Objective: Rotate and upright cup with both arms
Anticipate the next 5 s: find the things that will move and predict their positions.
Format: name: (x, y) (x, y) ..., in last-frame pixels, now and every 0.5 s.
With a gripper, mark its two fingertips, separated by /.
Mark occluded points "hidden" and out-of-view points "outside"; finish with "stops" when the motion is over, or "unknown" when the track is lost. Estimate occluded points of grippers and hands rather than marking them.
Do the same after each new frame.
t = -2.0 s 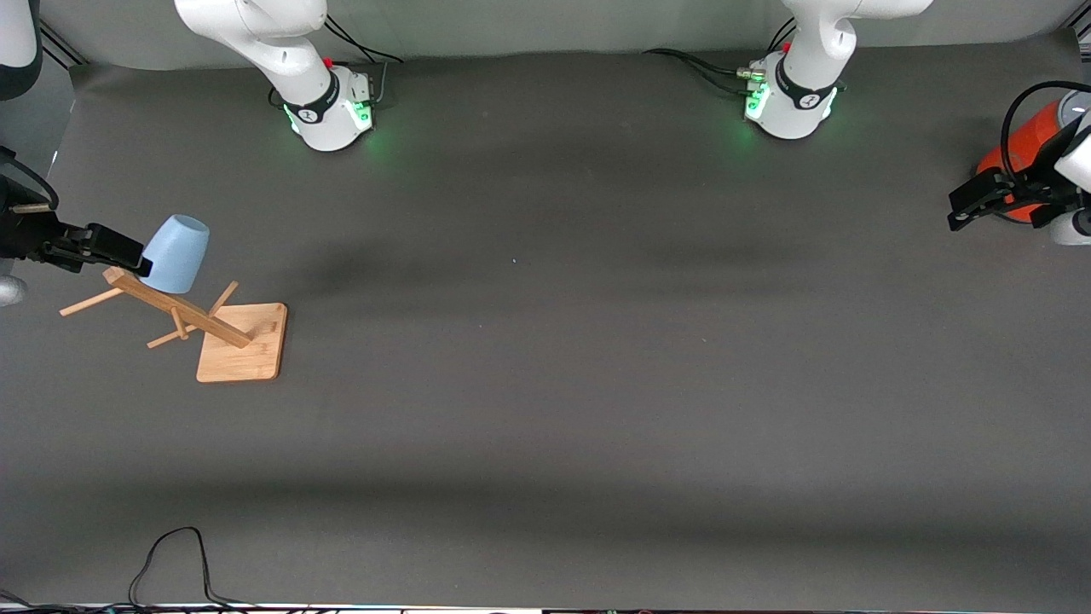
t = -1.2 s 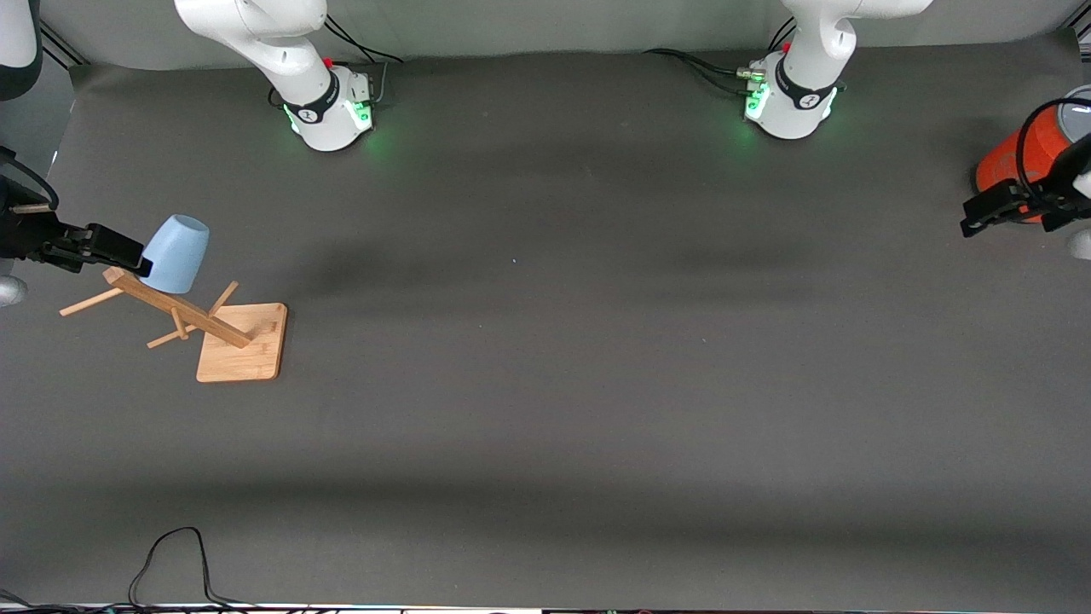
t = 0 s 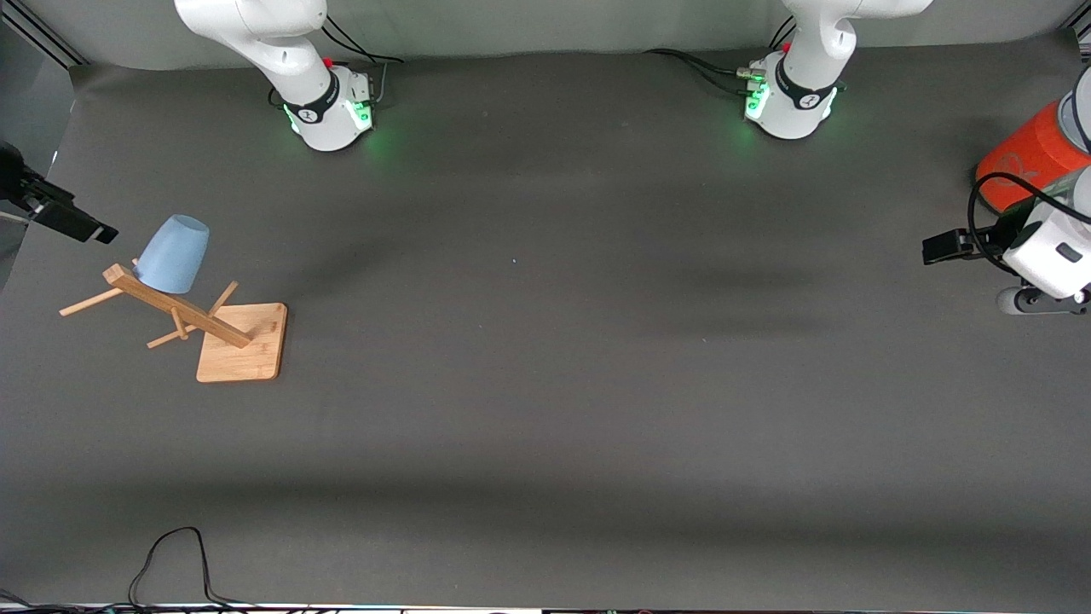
light blue cup: (174, 252) (174, 252) (174, 252) (173, 253) (188, 243) (228, 214) (280, 185) (431, 193) (552, 232) (581, 267) (592, 287)
robot's left gripper: (928, 258)/(996, 254) (918, 277)/(984, 272) (881, 321)/(943, 320) (875, 330)/(935, 329) stops
robot's right gripper: (72, 203)/(112, 237) (137, 223)/(169, 256) (160, 238)/(189, 270) (170, 249)/(194, 276) (158, 246)/(183, 274) (182, 216)/(206, 246) (277, 180)/(297, 215) (428, 176)/(442, 217) (549, 222)/(555, 262) (580, 257)/(580, 292) (585, 276)/(583, 309)

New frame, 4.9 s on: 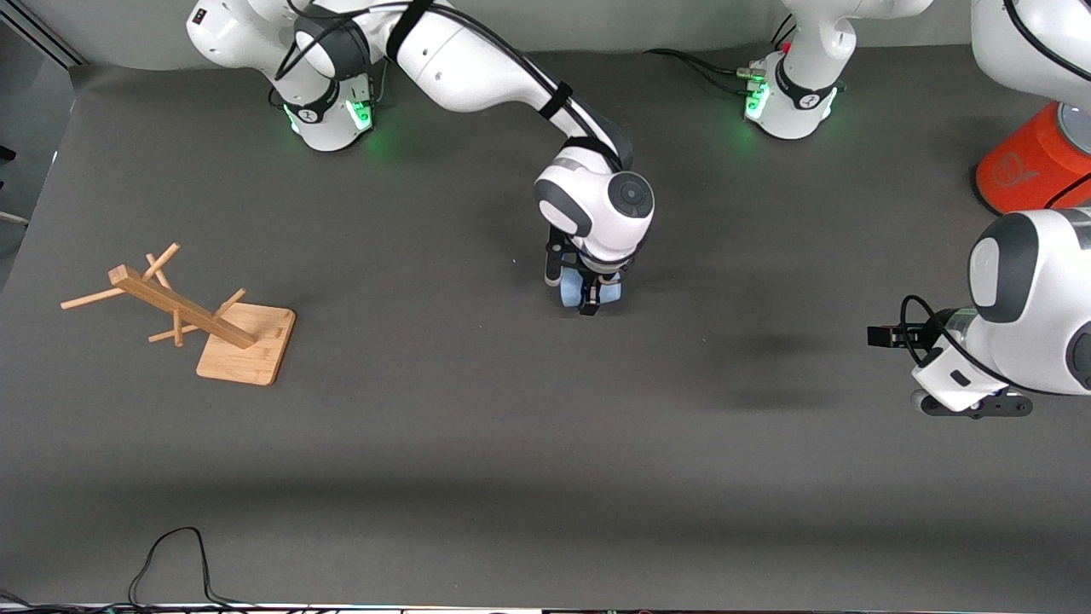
light blue cup: (592, 287) (593, 291) (593, 300) (593, 309) stops
robot's left gripper: (877, 334)/(938, 333) (871, 331)/(932, 331) (859, 330)/(919, 331) (835, 318)/(898, 321) (776, 304)/(837, 310) (672, 287)/(731, 284) (590, 285)/(641, 282) (567, 314)/(609, 313) (561, 331)/(599, 335) (570, 335)/(600, 342) (591, 339)/(594, 340)
robot's right gripper: (584, 275)/(582, 308) (585, 276)/(582, 315) (591, 275)/(587, 315) (543, 235)/(550, 286) (411, 229)/(437, 284) (223, 243)/(269, 285) (129, 253)/(181, 274) (96, 270)/(155, 274) (88, 272)/(151, 271) stops

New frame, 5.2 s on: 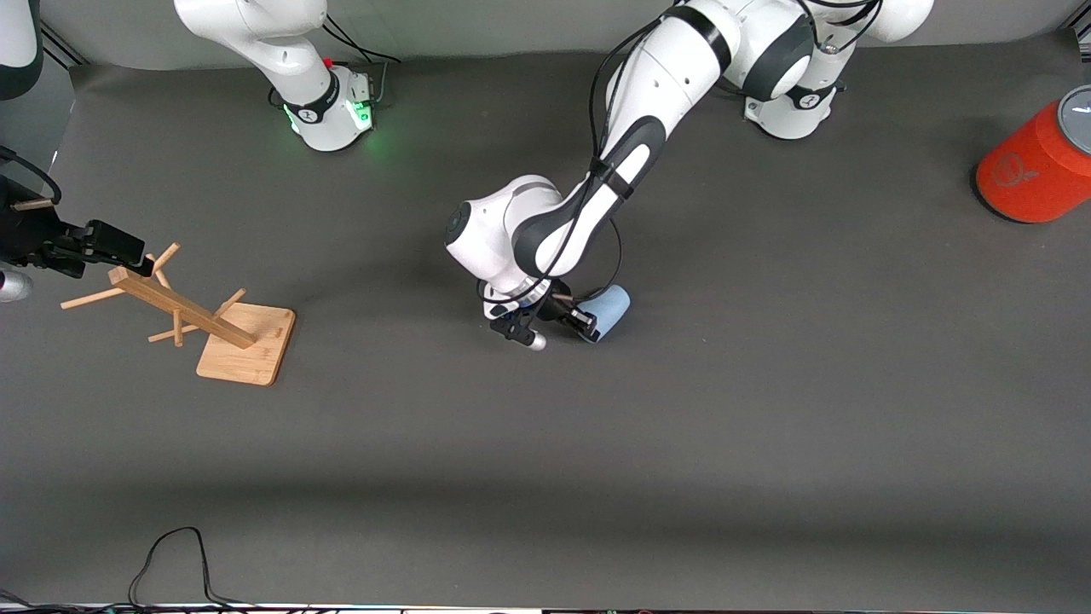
light blue cup: (602, 312) (613, 310) (607, 321) (601, 332) (597, 340) (600, 336) (598, 332) (592, 327) (585, 322) (581, 321) (572, 315)
robot's left gripper: (594, 337)/(595, 337) (606, 334)/(606, 335) (635, 350)/(636, 350) (618, 353)/(619, 354) (614, 353)/(615, 353) (619, 347)/(621, 347) (620, 342)/(622, 342) (610, 332)/(612, 332) (607, 329)/(609, 329) (604, 327)/(605, 327) (596, 325)/(597, 325)

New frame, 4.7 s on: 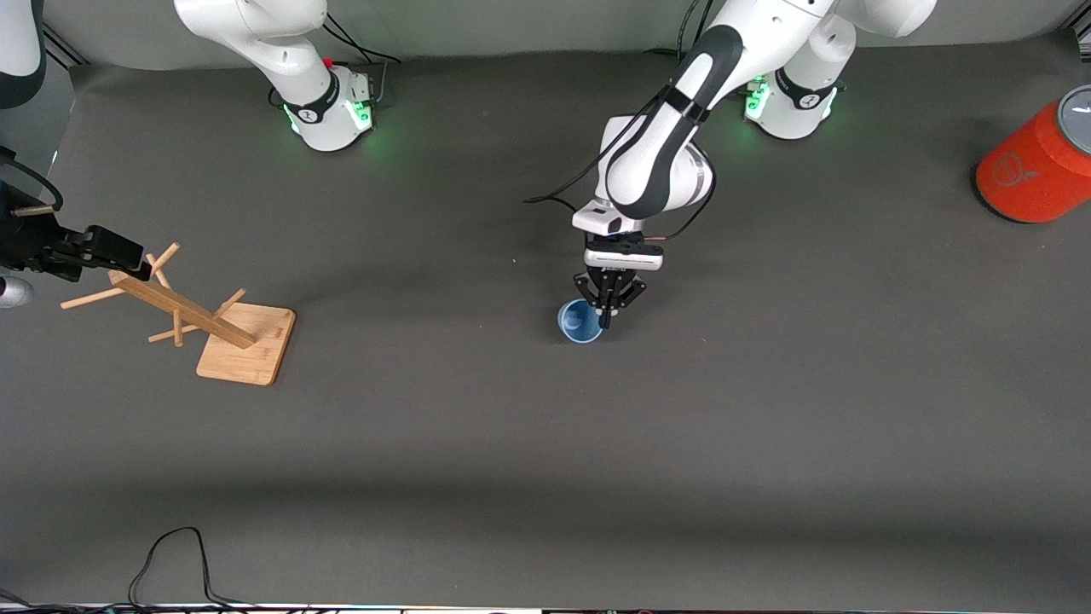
light blue cup: (580, 321) (567, 311) (565, 304) stops
robot's left gripper: (603, 327)/(604, 327) (586, 320)/(588, 320) (577, 314)/(581, 314) (557, 304)/(592, 309) (553, 303)/(601, 310) (564, 325)/(616, 332) (566, 338)/(620, 343) (577, 352)/(635, 355) (636, 360)/(700, 363) (760, 345)/(831, 347) (819, 295)/(891, 297)

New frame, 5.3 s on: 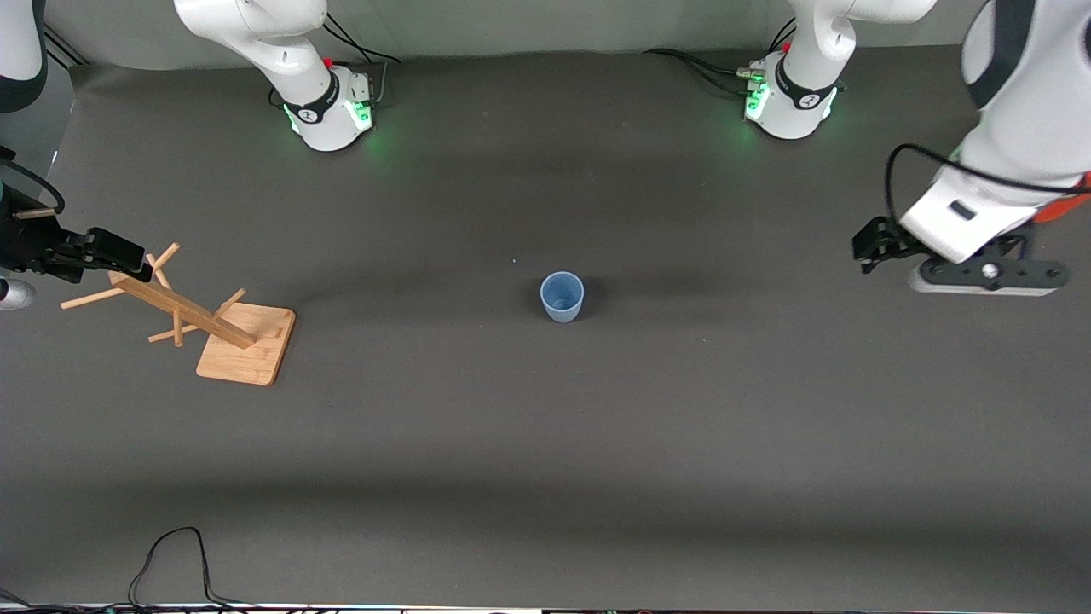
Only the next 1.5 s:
robot's left gripper: (866, 269)/(941, 271) (971, 256)/(1053, 259) (969, 230)/(1051, 223) (970, 235)/(1046, 226)

